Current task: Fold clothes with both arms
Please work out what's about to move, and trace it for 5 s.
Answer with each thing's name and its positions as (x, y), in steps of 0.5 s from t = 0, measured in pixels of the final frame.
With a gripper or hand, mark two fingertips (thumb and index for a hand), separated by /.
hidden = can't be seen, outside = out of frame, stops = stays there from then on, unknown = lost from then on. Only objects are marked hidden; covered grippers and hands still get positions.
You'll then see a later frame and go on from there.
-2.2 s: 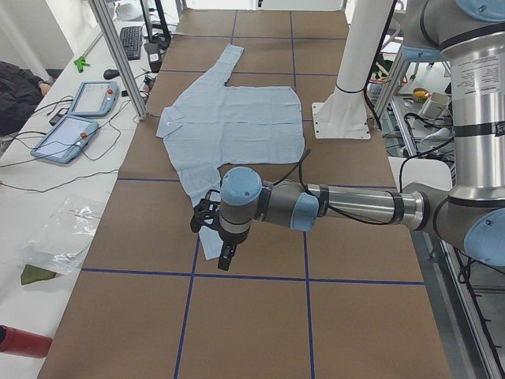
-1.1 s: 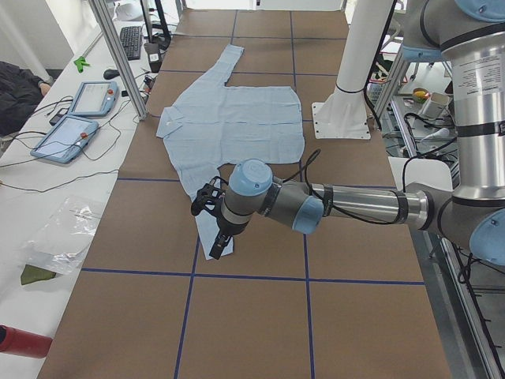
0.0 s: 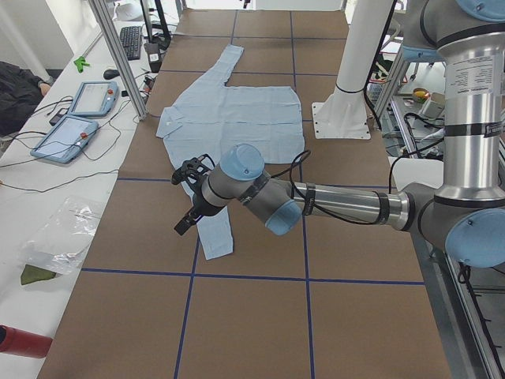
human hand: (49, 86)/(47, 93) (49, 84)/(48, 92) (40, 75)/(39, 81) (17, 55)/(14, 54) (5, 47)/(0, 44) (5, 54)/(0, 51) stops
robot's right gripper: (244, 9)/(240, 2) (235, 28)/(233, 22) (230, 42)/(227, 36) (230, 45)/(229, 40) (231, 45)/(230, 42) (231, 46)/(231, 44) (230, 44)/(230, 44) (224, 41)/(224, 41) (215, 36)/(215, 36) (207, 52)/(207, 52) (197, 74)/(197, 74)

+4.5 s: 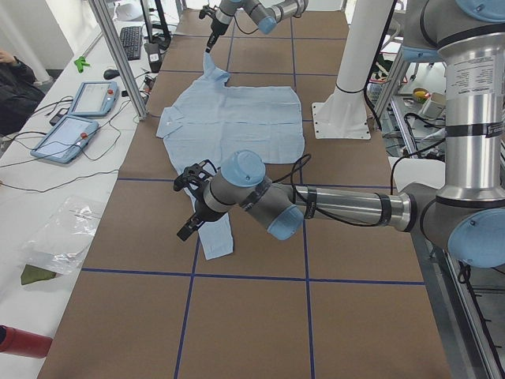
robot's left gripper: (183, 236)/(203, 216) (183, 236)/(203, 216) (181, 235)/(202, 215) (181, 236)/(201, 216) (181, 236)/(201, 216) (181, 237)/(201, 217) (174, 243)/(194, 223) (185, 240)/(200, 219) (198, 250)/(210, 228) (209, 254)/(217, 232) (219, 251)/(224, 235)
robot's right gripper: (207, 52)/(207, 52) (198, 73)/(198, 73) (192, 89)/(192, 89) (201, 104)/(201, 104) (207, 112)/(207, 112) (200, 112)/(204, 105) (190, 103)/(197, 92) (189, 71)/(194, 61) (197, 36)/(198, 28) (208, 22)/(207, 15) (210, 21)/(209, 14)

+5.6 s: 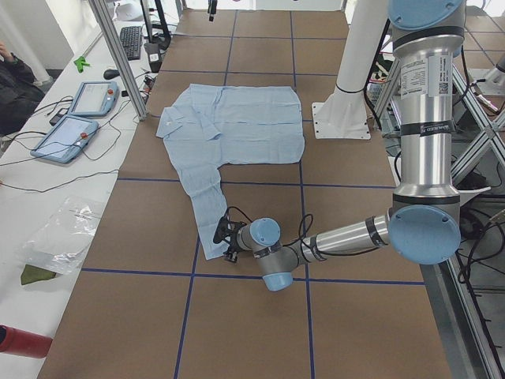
light blue shirt: (226, 139) (226, 139) (226, 139) (226, 139) (226, 136) (227, 134) (228, 131) (229, 129) stops
robot's left gripper: (226, 253)/(231, 237) (229, 253)/(234, 238) (230, 250)/(233, 243) (232, 241)/(232, 241) (219, 207)/(219, 207) (195, 169)/(195, 169) (188, 127)/(188, 127) (204, 94)/(204, 94) (212, 88)/(212, 88) (220, 92)/(220, 92) (221, 95)/(225, 89)

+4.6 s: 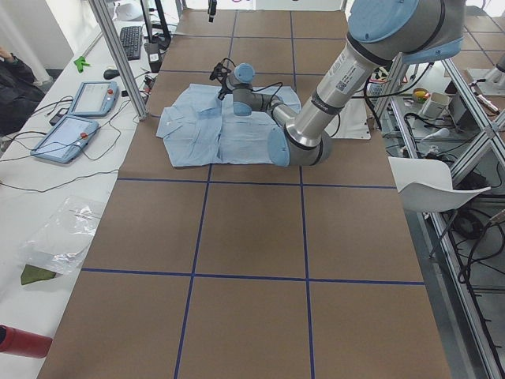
human hand: (3, 52)/(0, 47) (4, 48)/(0, 44) (17, 50)/(17, 48) (32, 51)/(36, 53) (32, 51)/(36, 54) (20, 47)/(19, 46) (8, 42)/(1, 38) stops
robot's left gripper: (221, 93)/(221, 93) (222, 95)/(228, 86) (219, 99)/(226, 85) (202, 117)/(213, 104) (186, 137)/(202, 126) (185, 141)/(202, 131) (185, 141)/(202, 131) (186, 141)/(202, 130) (187, 138)/(203, 126) (200, 137)/(213, 122) (238, 143)/(245, 125)
robot's right gripper: (211, 22)/(209, 15) (211, 22)/(209, 15) (212, 30)/(211, 23) (207, 57)/(209, 48) (199, 89)/(201, 78) (205, 108)/(205, 94) (208, 109)/(207, 94) (207, 103)/(204, 87) (197, 85)/(193, 69) (213, 68)/(210, 56) (239, 57)/(240, 49)

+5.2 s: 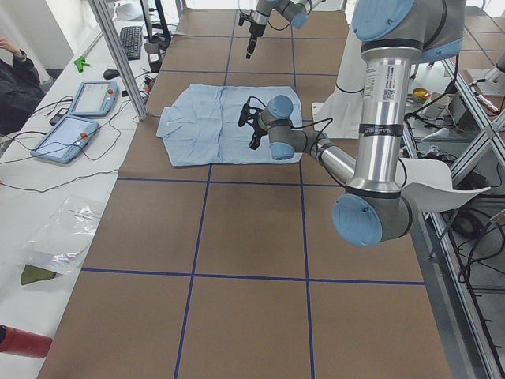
robot's left gripper: (249, 145)/(255, 127) (278, 157)/(280, 140) (291, 163)/(291, 148) (294, 162)/(294, 153) (296, 162)/(296, 155) (298, 162)/(298, 156) (299, 161)/(299, 157) (298, 160)/(298, 158) (297, 159)/(297, 159) (296, 155)/(296, 155) (295, 155)/(295, 154)
robot's right gripper: (247, 58)/(247, 51) (259, 66)/(260, 59) (261, 67)/(261, 61) (260, 67)/(261, 61) (261, 68)/(261, 61) (261, 68)/(262, 61) (261, 69)/(262, 62) (261, 69)/(262, 62) (261, 69)/(262, 62) (267, 73)/(268, 66) (278, 80)/(279, 73)

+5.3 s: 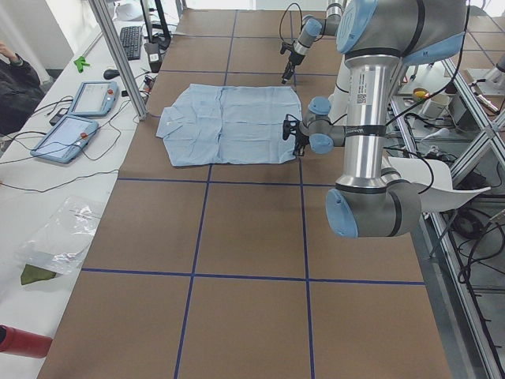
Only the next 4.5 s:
light blue shirt: (230, 126) (230, 126) (230, 126) (230, 126) (234, 120) (239, 117) (243, 118) (240, 120) (234, 122) (229, 124)
robot's left gripper: (294, 154)/(294, 154) (295, 151)/(295, 151) (295, 151)/(295, 151) (294, 151)/(294, 151) (296, 140)/(296, 140) (313, 110)/(313, 110) (300, 99)/(300, 99) (257, 104)/(257, 104) (232, 112)/(232, 112) (214, 133)/(214, 133)
robot's right gripper: (283, 83)/(283, 78) (287, 87)/(288, 83) (289, 90)/(289, 87) (288, 89)/(288, 89) (290, 78)/(290, 78) (301, 47)/(301, 47) (289, 42)/(289, 42) (261, 44)/(261, 44) (236, 46)/(236, 46) (221, 58)/(221, 58)

